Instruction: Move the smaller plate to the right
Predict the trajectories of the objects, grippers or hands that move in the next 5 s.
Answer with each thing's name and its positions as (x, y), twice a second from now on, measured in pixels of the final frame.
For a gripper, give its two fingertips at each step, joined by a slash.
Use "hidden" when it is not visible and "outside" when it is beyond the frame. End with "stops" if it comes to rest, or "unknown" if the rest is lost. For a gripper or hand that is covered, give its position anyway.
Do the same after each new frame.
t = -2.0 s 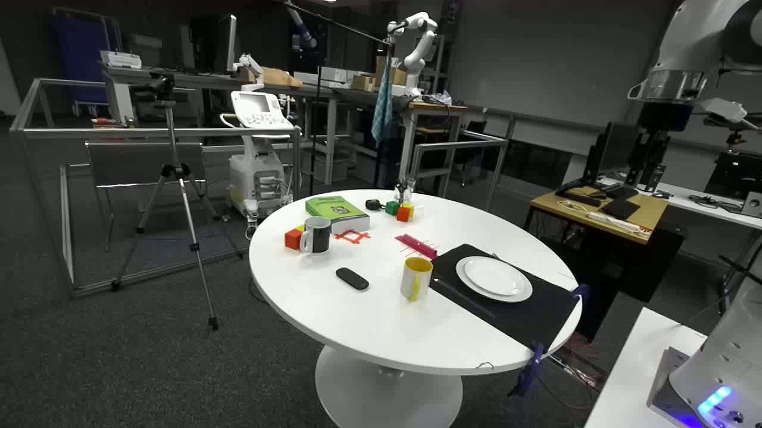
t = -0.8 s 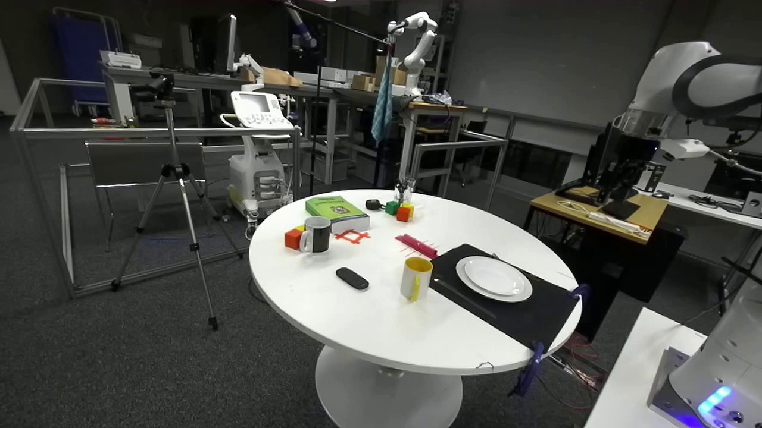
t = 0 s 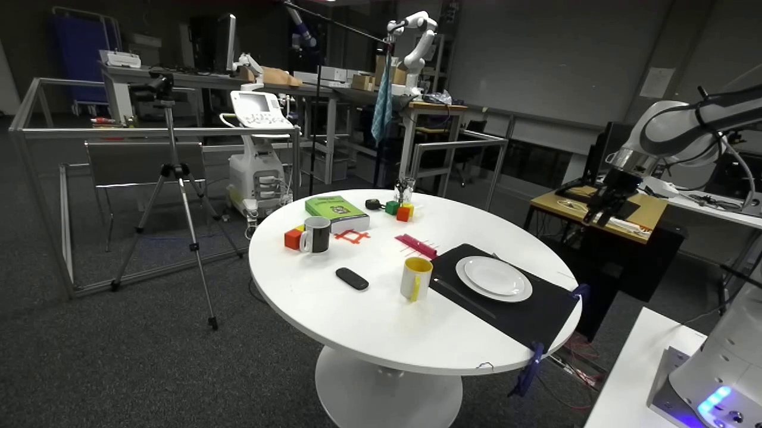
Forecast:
gripper: (598, 225)/(585, 225) (597, 227)/(583, 225) (578, 232)/(565, 224) (551, 230)/(539, 227) (531, 242)/(520, 242) (528, 250)/(515, 252) (522, 251)/(511, 250) (522, 256)/(515, 255) (517, 259)/(509, 258) (513, 263)/(506, 262) (506, 262)/(500, 261)

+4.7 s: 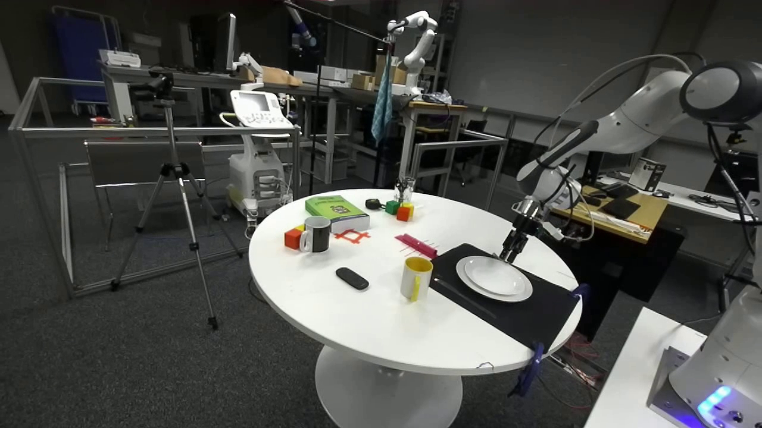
small white plate: (494, 276) (494, 276) (494, 276) (494, 276) (494, 276) (494, 276) (493, 277) (493, 277) (488, 272) (488, 266) (493, 251)
gripper: (509, 263)/(502, 261) (505, 264)/(500, 264) (504, 266)/(500, 267) (501, 265)/(498, 266) (499, 265)/(496, 266) (499, 267)/(498, 267) (497, 271)/(497, 271) (496, 269)/(496, 269) (495, 259)/(495, 259) (498, 254)/(498, 254) (504, 245)/(504, 244)

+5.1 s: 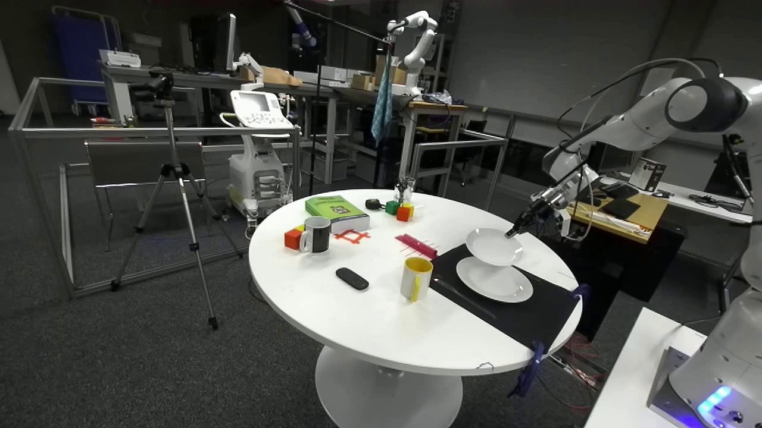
small white plate: (494, 246) (499, 240) (504, 234) (508, 229) (507, 237) (507, 236) (505, 232) (498, 234) (493, 235) stops
gripper: (507, 239)/(507, 239) (521, 225)/(521, 225) (526, 223)/(525, 223) (526, 225)/(525, 224) (526, 235)/(526, 234) (528, 230)/(528, 229) (526, 230)/(526, 229) (519, 232)/(518, 232) (514, 233)/(514, 233) (510, 234)/(510, 233) (507, 235)/(507, 235)

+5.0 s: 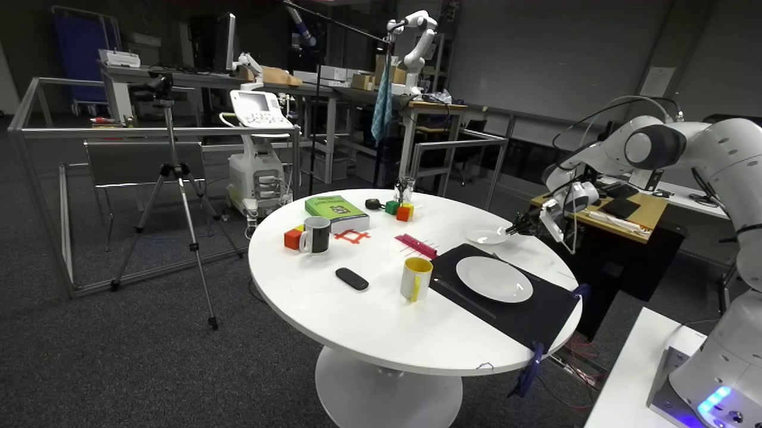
gripper: (507, 235)/(507, 235) (505, 238)/(502, 234) (509, 241)/(499, 230) (511, 231)/(500, 217) (513, 213)/(502, 199) (515, 206)/(503, 193) (515, 203)/(503, 192) (519, 202)/(506, 194) (525, 206)/(514, 202) (530, 210)/(520, 207) (531, 210)/(520, 207)

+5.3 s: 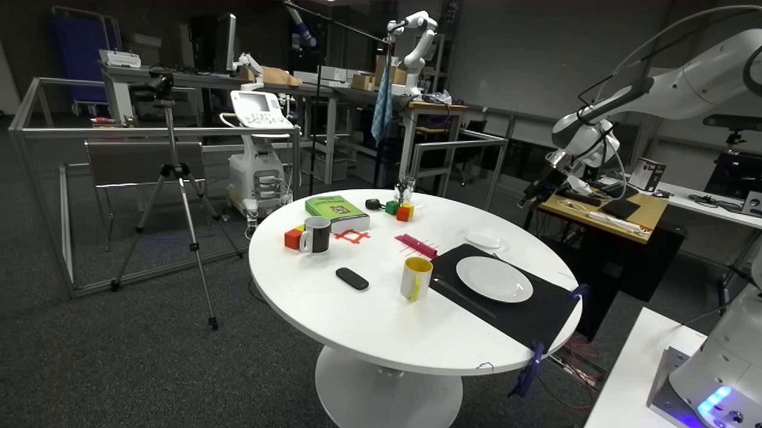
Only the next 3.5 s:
gripper: (531, 210)/(520, 207) (531, 211)/(520, 208) (534, 212)/(527, 213) (541, 216)/(536, 218) (534, 220)/(530, 224) (531, 226)/(524, 229) stops

